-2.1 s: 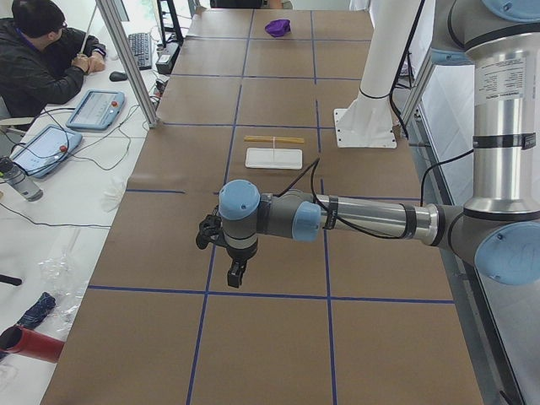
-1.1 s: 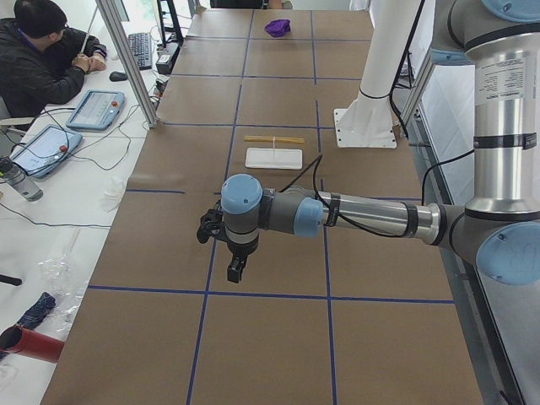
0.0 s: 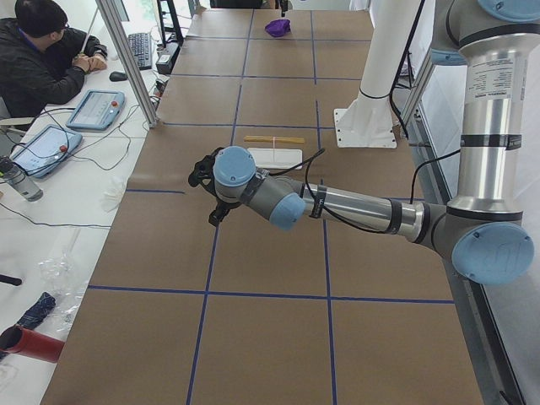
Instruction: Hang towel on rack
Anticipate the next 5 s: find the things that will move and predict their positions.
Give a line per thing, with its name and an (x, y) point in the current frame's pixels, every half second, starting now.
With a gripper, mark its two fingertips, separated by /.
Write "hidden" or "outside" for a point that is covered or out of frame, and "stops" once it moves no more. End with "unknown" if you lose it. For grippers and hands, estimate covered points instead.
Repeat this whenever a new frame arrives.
purple towel: (278, 28) (278, 28) (278, 28) (273, 28) (269, 28) (261, 32) (250, 38) hidden hidden hidden hidden
left gripper: (211, 222)/(216, 225) (211, 220)/(216, 224) (211, 218)/(216, 222) (209, 211)/(214, 214) (207, 203)/(212, 206) (208, 164)/(212, 166) (210, 115)/(213, 117) (220, 98)/(223, 99) (233, 90)/(236, 91) (239, 86)/(242, 87) (242, 85)/(245, 86)
right gripper: (282, 16)/(285, 16) (284, 19)/(287, 19) (286, 22)/(289, 21) (277, 17)/(281, 16) (269, 11)/(272, 11) (260, 13)/(263, 14) (251, 18)/(254, 18) (251, 28)/(255, 29) (254, 41)/(258, 42) (257, 44)/(260, 45) (260, 44)/(263, 45)

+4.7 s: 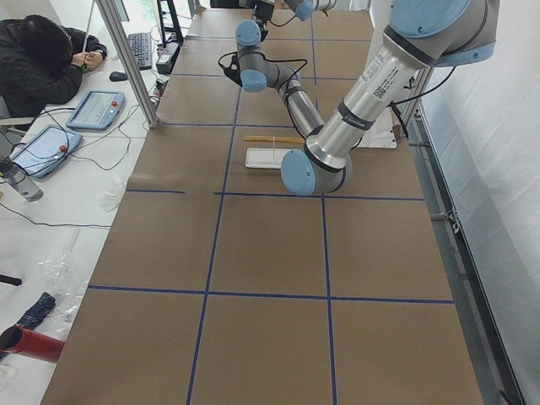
left gripper: (240, 85)/(244, 86) (242, 85)/(246, 86) (244, 85)/(247, 86) (246, 85)/(249, 86) (247, 86)/(250, 87) (252, 95)/(255, 96) (248, 113)/(252, 114) (248, 134)/(252, 134) (249, 154)/(254, 155) (251, 175)/(257, 175) (246, 207)/(252, 208)
right gripper: (257, 44)/(261, 45) (261, 45)/(264, 46) (264, 46)/(267, 47) (267, 47)/(270, 47) (267, 47)/(271, 48) (266, 50)/(271, 50) (254, 51)/(259, 51) (251, 41)/(256, 41) (250, 28)/(255, 28) (250, 15)/(254, 15) outside

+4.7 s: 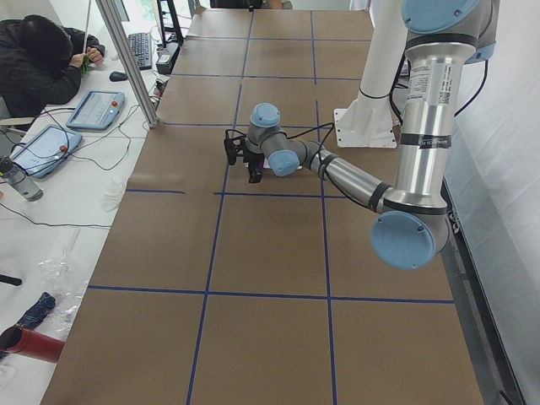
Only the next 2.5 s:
left gripper: (251, 182)/(257, 182) (244, 220)/(250, 220) (236, 257)/(242, 258) (237, 272)/(243, 274) (242, 280)/(247, 281) (244, 284)/(250, 285)

